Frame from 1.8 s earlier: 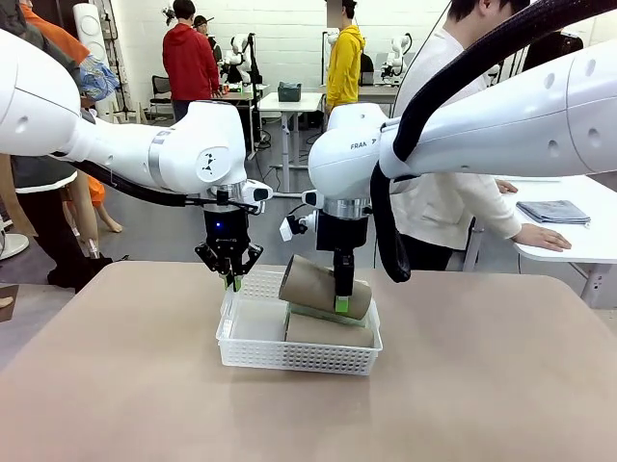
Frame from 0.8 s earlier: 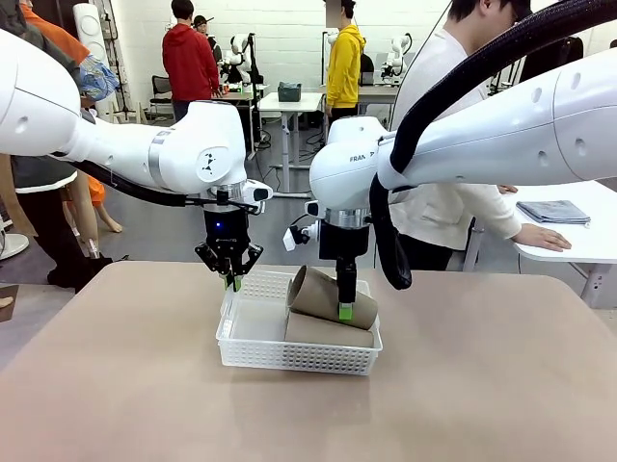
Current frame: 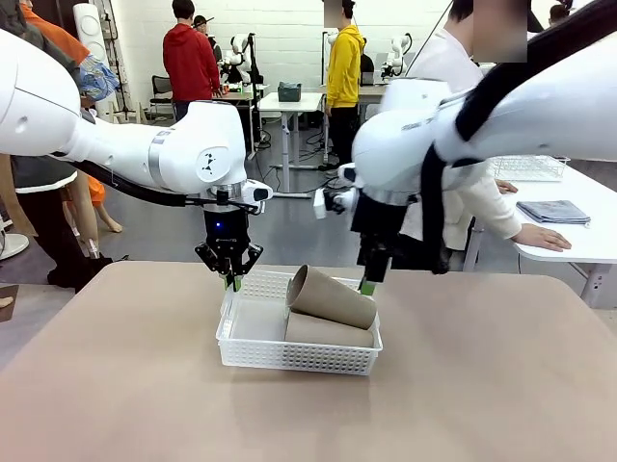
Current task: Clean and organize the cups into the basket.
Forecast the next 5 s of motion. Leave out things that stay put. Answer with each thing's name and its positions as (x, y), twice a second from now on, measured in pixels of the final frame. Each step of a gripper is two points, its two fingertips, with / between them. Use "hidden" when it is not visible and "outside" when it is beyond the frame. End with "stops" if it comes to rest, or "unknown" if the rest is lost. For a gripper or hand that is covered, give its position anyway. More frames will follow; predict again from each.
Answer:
robot's right gripper: (363, 265)/(365, 292) (408, 273)/(418, 301) (405, 272)/(416, 301) (416, 258)/(425, 287) (497, 228)/(514, 264) (588, 272)/outside outside (613, 276)/outside (614, 277)/outside (614, 277)/outside outside

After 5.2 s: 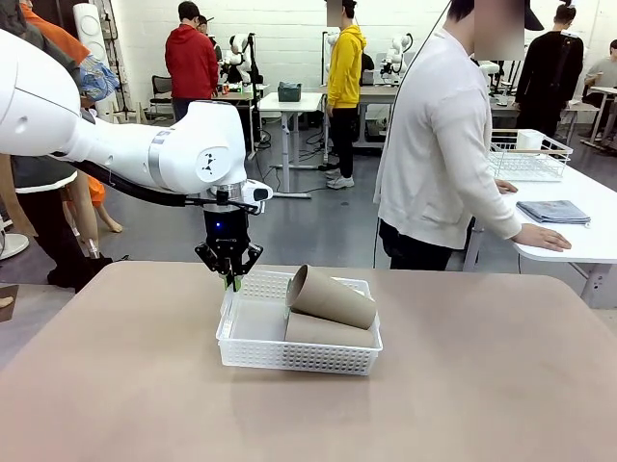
tan cup: (332, 298) (332, 298) (329, 298) (327, 298) (310, 299) (241, 300) (200, 300) (174, 300) (164, 302) stops
tan cup: (329, 336) (329, 336) (326, 336) (324, 336) (305, 336) (231, 339) (188, 340) (161, 339) (153, 344) stops
pale green cup: (327, 308) (327, 308) (325, 308) (323, 308) (307, 308) (243, 308) (203, 308) (178, 307) (171, 311) stops
white plastic basket: (299, 325) (299, 325) (296, 325) (293, 325) (275, 325) (204, 324) (161, 326) (134, 326) (130, 332) stops
robot's left gripper: (236, 290)/(231, 289) (236, 290)/(231, 290) (236, 290)/(231, 290) (236, 290)/(231, 290) (218, 290)/(213, 289) (149, 286)/(144, 284) (109, 293)/(104, 292) (79, 291)/(74, 290) (97, 292)/(61, 284) (97, 287)/(66, 279) (102, 284)/(60, 276)

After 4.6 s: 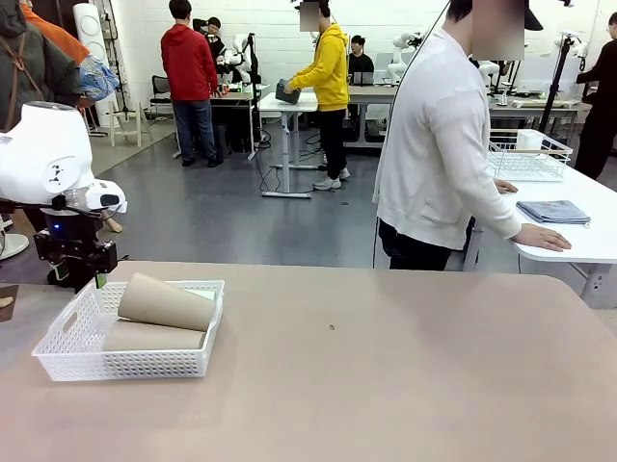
robot's left gripper: (98, 285)/(63, 277) (105, 281)/(63, 275) (94, 244)/(47, 241) (95, 258)/(47, 255) (94, 255)/(47, 252) (18, 220)/outside outside outside stops

